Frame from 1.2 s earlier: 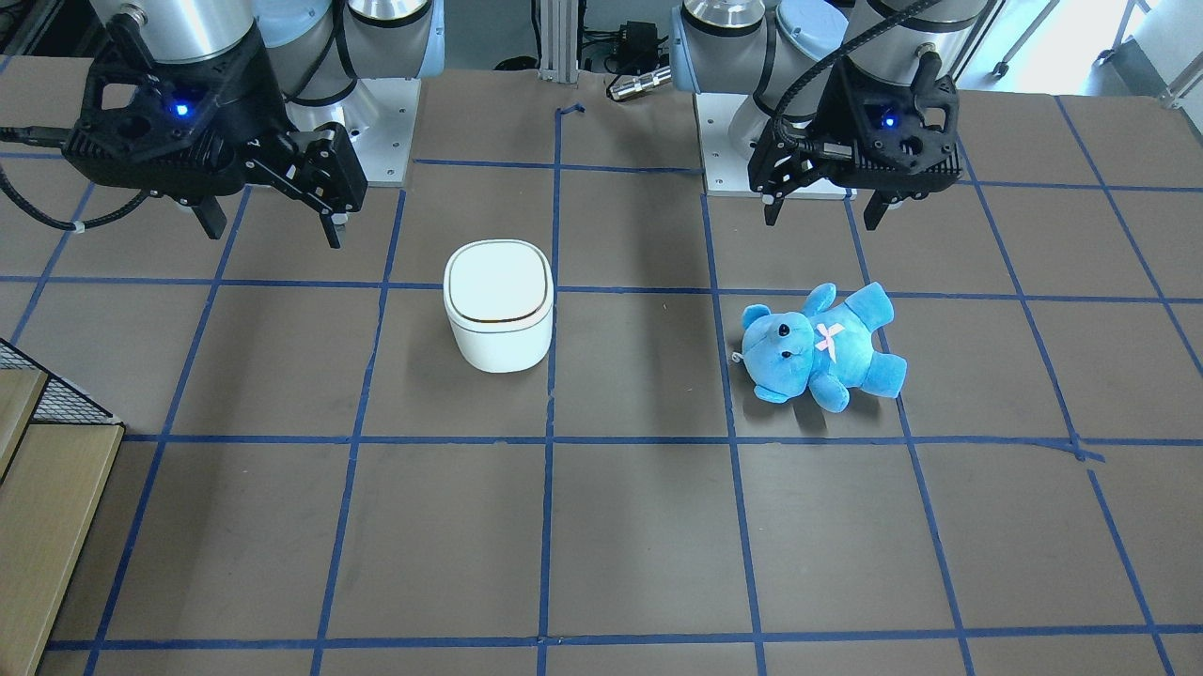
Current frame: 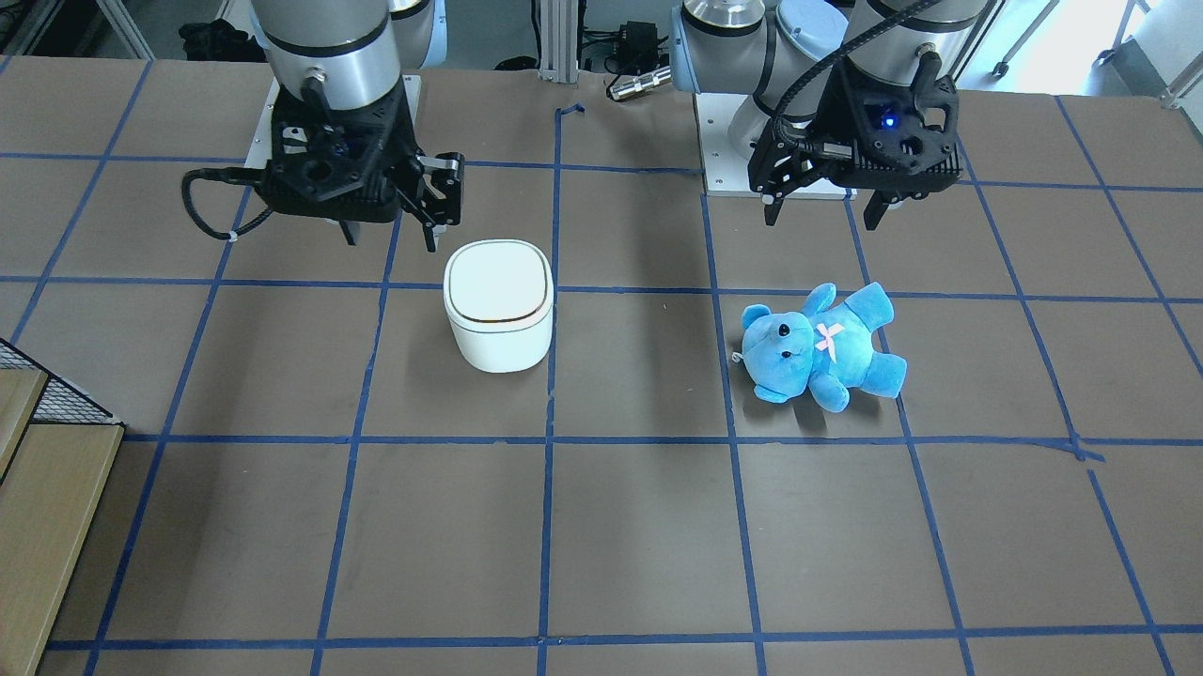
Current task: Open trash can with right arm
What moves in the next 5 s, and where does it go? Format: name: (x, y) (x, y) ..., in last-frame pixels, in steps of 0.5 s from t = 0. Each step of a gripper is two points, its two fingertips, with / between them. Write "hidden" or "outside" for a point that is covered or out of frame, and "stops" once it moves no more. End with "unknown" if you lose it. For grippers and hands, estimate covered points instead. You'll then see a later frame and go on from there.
robot's right gripper: (432, 243)/(349, 235) (456, 273)/(453, 272) (466, 282)/(466, 282) (474, 287)/(474, 287) (477, 287)/(477, 287) (476, 285)/(476, 285) (470, 257)/(469, 257) (484, 223)/(412, 220) (431, 224)/(333, 218) (391, 230)/(288, 224) (390, 228)/(287, 223)

